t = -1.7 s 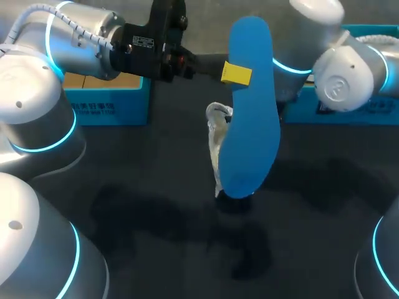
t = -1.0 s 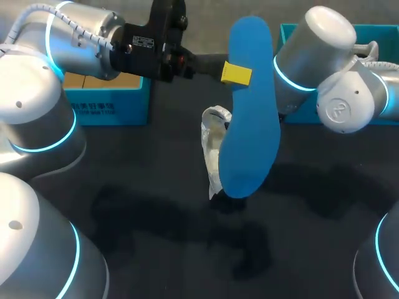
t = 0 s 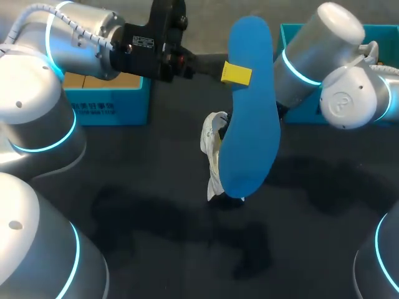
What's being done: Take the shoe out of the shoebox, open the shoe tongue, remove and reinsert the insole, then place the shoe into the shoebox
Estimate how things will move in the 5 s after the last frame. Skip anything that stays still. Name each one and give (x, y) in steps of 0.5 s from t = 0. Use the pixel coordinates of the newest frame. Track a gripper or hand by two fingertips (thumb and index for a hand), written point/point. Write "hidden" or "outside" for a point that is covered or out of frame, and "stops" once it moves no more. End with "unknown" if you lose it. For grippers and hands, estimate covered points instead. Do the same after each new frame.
black and blue insole: (251, 112) (251, 112) (251, 112) (251, 112) (251, 112) (251, 112) (249, 111) (243, 105) (238, 96) (240, 94) (240, 92)
robot's left gripper: (250, 77)/(250, 77) (250, 77)/(250, 77) (250, 77)/(250, 77) (250, 77)/(250, 77) (250, 77)/(250, 77) (250, 77)/(250, 77) (250, 77)/(250, 77) (240, 85)/(240, 86) (238, 85)/(237, 87) (243, 81)/(242, 83) (237, 82)/(237, 84)
robot's right gripper: (220, 146)/(239, 149) (228, 129)/(255, 134) (229, 129)/(257, 133) (236, 113)/(260, 123) (258, 86)/(272, 106) (275, 69)/(279, 94) (279, 69)/(283, 94) stops

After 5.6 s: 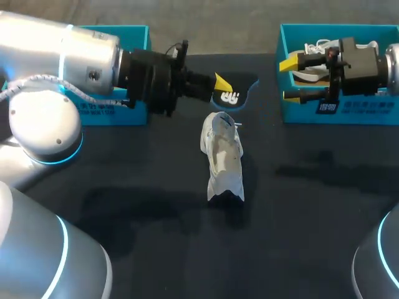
black and blue insole: (235, 89) (236, 82) (242, 90) (250, 93) (254, 91) (257, 88) (262, 92) (260, 100) (253, 103) (250, 102) (249, 102)
robot's left gripper: (230, 90)/(230, 92) (231, 92)/(230, 93) (238, 104)/(237, 105) (247, 104)/(247, 105) (252, 102)/(251, 103) (254, 104)/(253, 105) (256, 92)/(246, 109) (242, 81)/(224, 109) (235, 64)/(206, 89) (236, 52)/(200, 70) (246, 48)/(205, 58)
robot's right gripper: (279, 69)/(283, 94) (277, 67)/(280, 93) (270, 60)/(273, 88) (264, 69)/(265, 84) (260, 75)/(260, 85) (261, 81)/(261, 83) (266, 83)/(267, 85) (264, 94)/(264, 95) (257, 97)/(257, 98) (253, 96)/(254, 97) (252, 96)/(252, 97)

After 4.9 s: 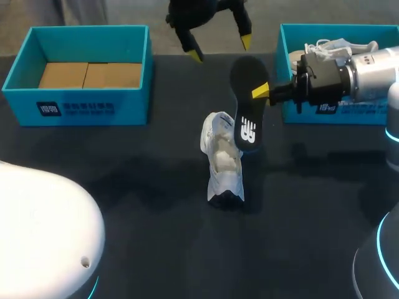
black and blue insole: (249, 102) (248, 101) (249, 100) (252, 98) (253, 97) (254, 96) (256, 93) (258, 91) (259, 90) (258, 90) (255, 91)
robot's left gripper: (244, 47)/(203, 59) (252, 51)/(209, 54) (259, 50)/(216, 52) (261, 50)/(218, 54) (267, 50)/(225, 59) (257, 53)/(218, 68) (247, 56)/(215, 76) (238, 59)/(216, 83) (228, 59)/(220, 86) (226, 63)/(223, 89) (230, 70)/(229, 96)
robot's right gripper: (252, 96)/(253, 97) (252, 95)/(252, 96) (252, 94)/(252, 95) (255, 92)/(255, 93) (254, 91)/(255, 92) (257, 90)/(257, 91) (260, 87)/(260, 88) (262, 85)/(262, 86) (263, 84)/(264, 85) (263, 84)/(263, 85) (259, 84)/(260, 85)

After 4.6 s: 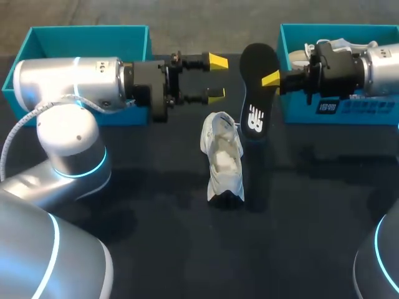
black and blue insole: (258, 90) (254, 91) (250, 95) (249, 96) (248, 98) (248, 99) (249, 98) (250, 101) (245, 99) (240, 98) (236, 97)
robot's left gripper: (227, 66)/(224, 92) (232, 72)/(232, 96) (240, 75)/(239, 87) (243, 79)/(242, 88) (247, 79)/(246, 87) (247, 82)/(246, 86) (249, 83)/(249, 84) (249, 84)/(249, 86) (241, 84)/(241, 86) (239, 83)/(239, 85) (235, 81)/(235, 83)
robot's right gripper: (262, 84)/(262, 85) (259, 84)/(259, 85) (253, 87)/(253, 88) (251, 89)/(251, 90) (251, 90)/(251, 91) (251, 90)/(251, 91) (252, 90)/(252, 91) (256, 81)/(258, 99) (280, 83)/(288, 106) (288, 86)/(298, 109) (290, 100)/(305, 122)

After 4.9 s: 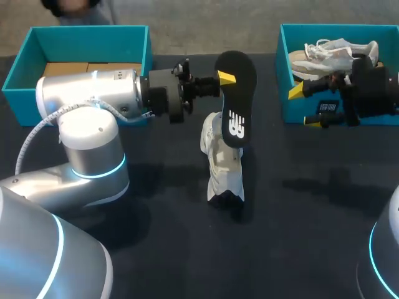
black and blue insole: (236, 97) (236, 97) (236, 96) (234, 98) (233, 100) (231, 102) (209, 118) (191, 131) (188, 134) (185, 136) (184, 143)
robot's left gripper: (235, 81)/(235, 83) (235, 79)/(235, 81) (235, 78)/(235, 81) (235, 78)/(235, 80) (235, 78)/(235, 80) (230, 85)/(230, 87) (209, 105)/(209, 108) (194, 123)/(194, 125) (190, 126)/(189, 128) stops
robot's right gripper: (289, 96)/(303, 119) (291, 121)/(309, 141) (290, 137)/(309, 155) (286, 143)/(306, 161) stops

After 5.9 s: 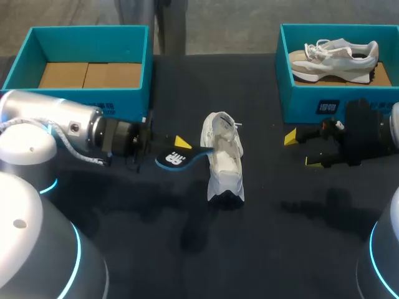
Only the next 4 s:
black and blue insole: (183, 157) (187, 157) (190, 157) (193, 160) (195, 159) (195, 159) (190, 161) (187, 160) (187, 158)
roll of brown tape: hidden hidden hidden hidden hidden (240, 2) (246, 2) (271, 6) (238, 6)
hand on the left: outside outside outside outside outside (127, 10)/(128, 17) (169, 10)/(171, 18) (178, 10)/(179, 17) (173, 9)/(174, 16)
hand on the right: outside outside outside outside outside (220, 6)/(224, 15) (242, 2)/(238, 11) (282, 3)/(292, 17) (240, 5)/(245, 21)
robot's left gripper: (190, 149)/(189, 151) (198, 150)/(197, 153) (197, 150)/(197, 153) (199, 155)/(199, 157) (202, 154)/(201, 157) (202, 153)/(201, 155) (197, 153)/(197, 155) stops
robot's right gripper: (286, 142)/(305, 160) (286, 142)/(305, 160) (286, 142)/(305, 160) (286, 142)/(305, 160) (286, 142)/(305, 160) (286, 142)/(305, 160) (286, 142)/(305, 160) (274, 148)/(296, 162) (256, 155)/(280, 165)

